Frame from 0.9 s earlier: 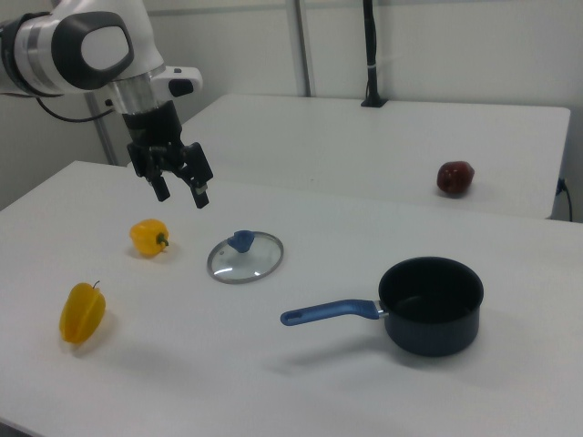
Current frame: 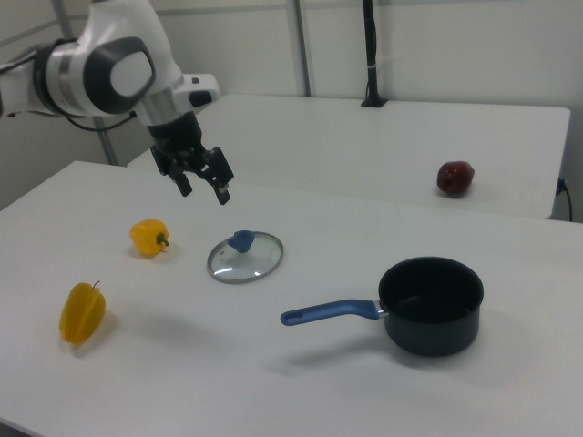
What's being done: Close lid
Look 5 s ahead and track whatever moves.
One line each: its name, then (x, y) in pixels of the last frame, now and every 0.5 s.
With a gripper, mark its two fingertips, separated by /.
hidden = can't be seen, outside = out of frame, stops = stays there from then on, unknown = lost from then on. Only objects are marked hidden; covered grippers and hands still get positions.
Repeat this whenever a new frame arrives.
glass lid with blue knob: (245, 257) (245, 257) (245, 257) (245, 257) (245, 256) (247, 248) (249, 241) (310, 226) (356, 244) (399, 267) (425, 281)
gripper: (224, 202)/(189, 195) (250, 217)/(217, 210) (258, 232)/(226, 226) (255, 243)/(223, 238) (254, 244)/(230, 239) (254, 247)/(231, 243) (255, 235)/(235, 230) (312, 207)/(291, 201) (391, 230)/(365, 223) (430, 256)/(403, 246) (432, 272)/(405, 261)

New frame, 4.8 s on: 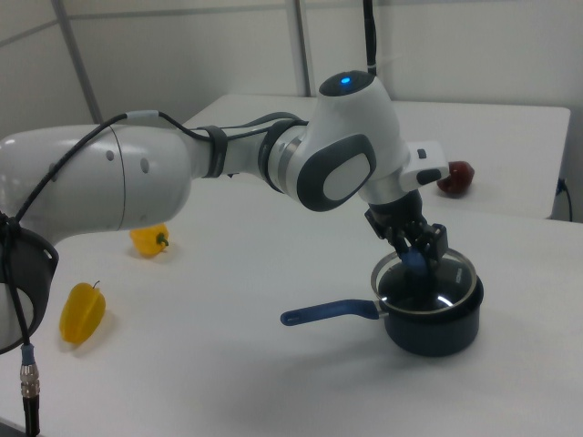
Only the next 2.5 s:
gripper: (434, 267)/(407, 257) (437, 269)/(411, 258) (442, 274)/(415, 263) (446, 272)/(405, 255) (383, 215)/(341, 208) (250, 178)/(211, 175)

